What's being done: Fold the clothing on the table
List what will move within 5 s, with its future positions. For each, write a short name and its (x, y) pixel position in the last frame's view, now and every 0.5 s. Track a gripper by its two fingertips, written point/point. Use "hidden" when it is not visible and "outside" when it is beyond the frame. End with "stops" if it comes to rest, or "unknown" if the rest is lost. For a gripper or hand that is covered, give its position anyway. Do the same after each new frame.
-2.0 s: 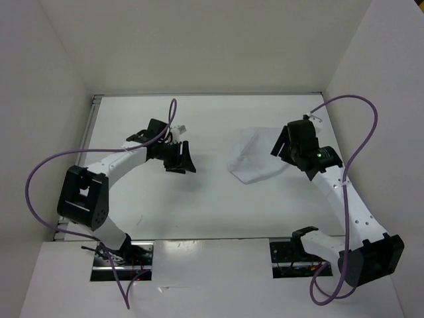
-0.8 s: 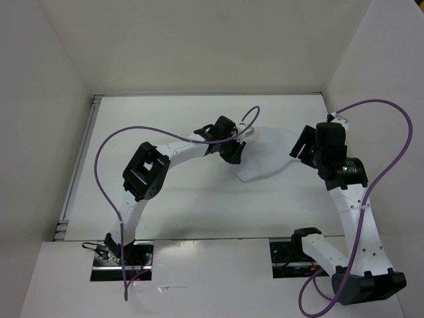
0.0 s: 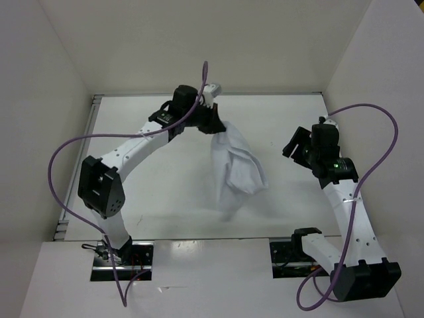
white cloth: (235, 170) (220, 180) (219, 180) (212, 174) (206, 170) (203, 168) (203, 168) (203, 168) (209, 166) (215, 160) (218, 161)
robot's left gripper: (225, 129)/(225, 129) (204, 153)/(204, 153) (202, 152)/(202, 152) (195, 148)/(195, 148) (184, 143)/(184, 143) (184, 145)/(184, 145) (184, 145)/(184, 145) (183, 145)/(183, 145) (177, 144)/(177, 144) (176, 149)/(176, 149) (184, 141)/(184, 141)
robot's right gripper: (285, 149)/(300, 157) (263, 156)/(273, 160) (244, 172)/(253, 175) (239, 184)/(248, 187) (234, 178)/(243, 181) (226, 169)/(233, 172) (233, 168)/(241, 171) (231, 172)/(235, 174) (244, 153)/(244, 153) (263, 143)/(263, 143) (259, 143)/(259, 143)

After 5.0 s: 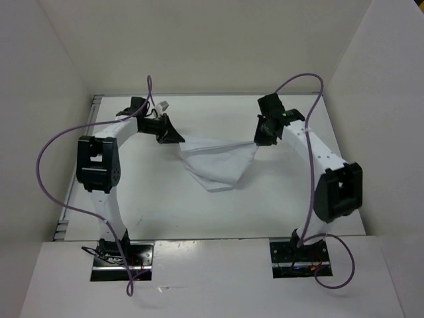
white cloth: (218, 161) (229, 81) (230, 170) (230, 174) (230, 174) (228, 170) (226, 153) (225, 150) (226, 148) (226, 148) (225, 130)
robot's left gripper: (184, 140)/(184, 140) (185, 75)/(185, 75) (179, 193)/(184, 187) (186, 152)/(191, 148) (198, 165)/(207, 167) (199, 168)/(201, 168) (192, 139)/(196, 140) (180, 144)/(188, 145) (182, 170)/(189, 170) (187, 173)/(193, 173) (197, 153)/(197, 153)
robot's right gripper: (259, 143)/(259, 143) (278, 77)/(278, 77) (253, 187)/(259, 188) (254, 163)/(258, 165) (264, 165)/(269, 167) (259, 172)/(263, 173) (259, 141)/(263, 143) (261, 151)/(268, 154) (256, 175)/(263, 179) (253, 184)/(257, 186) (255, 154)/(255, 154)

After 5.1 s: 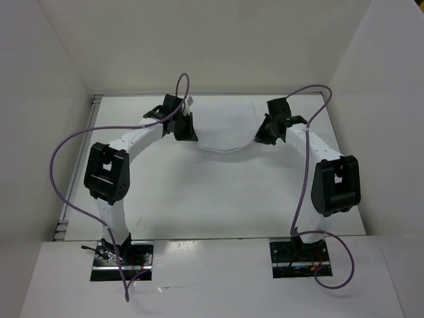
white cloth: (225, 126) (223, 151) (226, 155) (226, 150) (223, 144) (224, 142) (224, 142) (222, 144) (221, 156) (220, 162) (219, 162)
robot's left gripper: (197, 140)/(197, 140) (187, 174)/(187, 174) (191, 161)/(191, 161) (195, 146)/(195, 146) (191, 142)/(191, 142) (177, 116)/(184, 110) (197, 138)/(197, 138) (196, 145)/(196, 145) (189, 166)/(189, 166) (195, 151)/(202, 151) (197, 155)/(204, 155)
robot's right gripper: (257, 141)/(257, 141) (252, 176)/(252, 176) (258, 172)/(258, 172) (261, 158)/(261, 158) (258, 147)/(258, 147) (262, 117)/(268, 121) (249, 131)/(249, 131) (239, 148)/(239, 148) (238, 167)/(238, 167) (255, 154)/(265, 159) (257, 169)/(265, 173)

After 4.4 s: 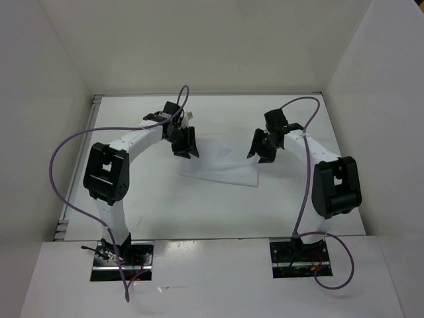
robot's left gripper: (191, 158)/(199, 156) (197, 154)/(205, 154) (196, 159)/(204, 158) (209, 172)/(212, 172) (215, 176)/(215, 176) (226, 178)/(226, 178) (204, 151)/(209, 150) (189, 161)/(189, 161) (194, 163)/(194, 163) (193, 162)/(193, 162) (184, 144)/(184, 144)
robot's right gripper: (248, 157)/(259, 161) (257, 168)/(266, 173) (258, 171)/(262, 173) (251, 171)/(251, 171) (251, 171)/(251, 171) (246, 145)/(246, 145) (244, 145)/(244, 145) (230, 143)/(230, 143) (205, 151)/(205, 151) (193, 157)/(196, 159) (200, 139)/(200, 139)

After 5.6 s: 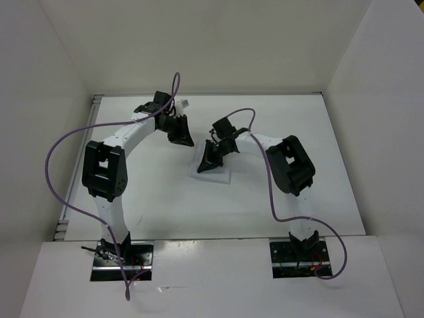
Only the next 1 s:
robot's left gripper: (193, 145)/(193, 145) (185, 145)/(191, 144) (175, 163)/(184, 161)
robot's right gripper: (198, 171)/(198, 171) (193, 170)/(193, 170) (232, 161)/(248, 171)

